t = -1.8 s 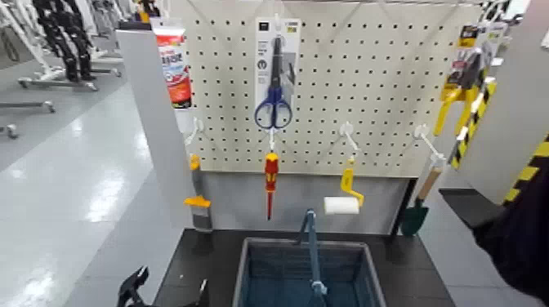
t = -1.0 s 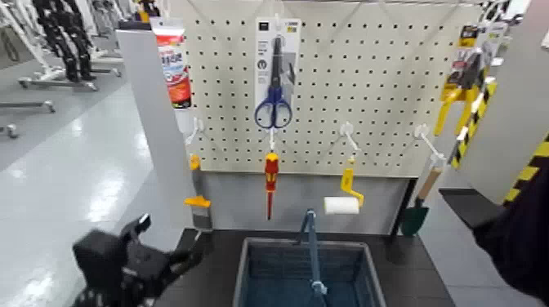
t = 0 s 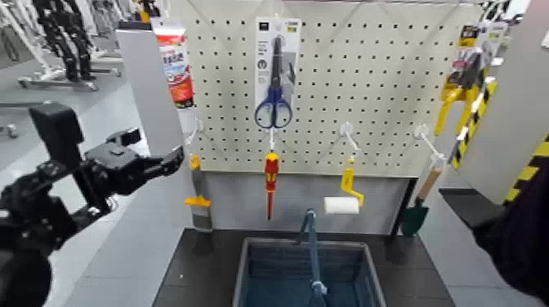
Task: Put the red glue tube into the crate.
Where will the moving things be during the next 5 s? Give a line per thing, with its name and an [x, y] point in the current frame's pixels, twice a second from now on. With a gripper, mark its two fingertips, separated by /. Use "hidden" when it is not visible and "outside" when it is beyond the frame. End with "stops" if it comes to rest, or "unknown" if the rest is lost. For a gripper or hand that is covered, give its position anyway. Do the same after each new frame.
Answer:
red glue tube: [178, 74] [177, 74] [177, 74] [177, 74] [177, 74] [177, 71] [176, 67] [184, 44] [220, 43] [244, 97] [269, 152]
robot's left gripper: [140, 135]/[182, 151] [150, 101]/[187, 119] [162, 74]/[196, 94] [163, 66]/[195, 88] [171, 68]/[193, 83] [183, 68]/[187, 71] [183, 63]/[185, 65] [191, 34]/[194, 37] [227, 32]/[230, 34] [262, 80]/[264, 82] [278, 142]/[280, 143]

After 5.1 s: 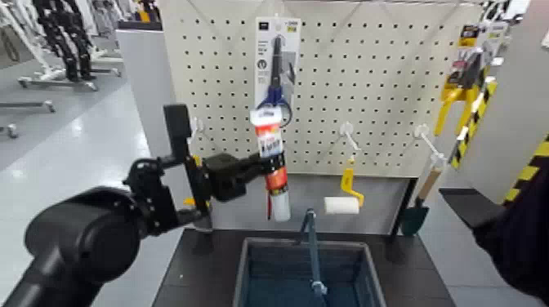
red glue tube: [274, 163] [274, 213] [270, 244] [270, 254] [269, 273] [291, 289] [312, 299] [317, 302] stops
robot's left gripper: [279, 156]/[282, 157] [281, 204]/[283, 205] [276, 234]/[278, 235] [276, 247]/[277, 248] [274, 250]/[278, 252] [262, 243]/[278, 253] [249, 235]/[272, 253] [209, 225]/[247, 252] [167, 247]/[222, 266] [137, 280]/[203, 293] [129, 290]/[196, 301]

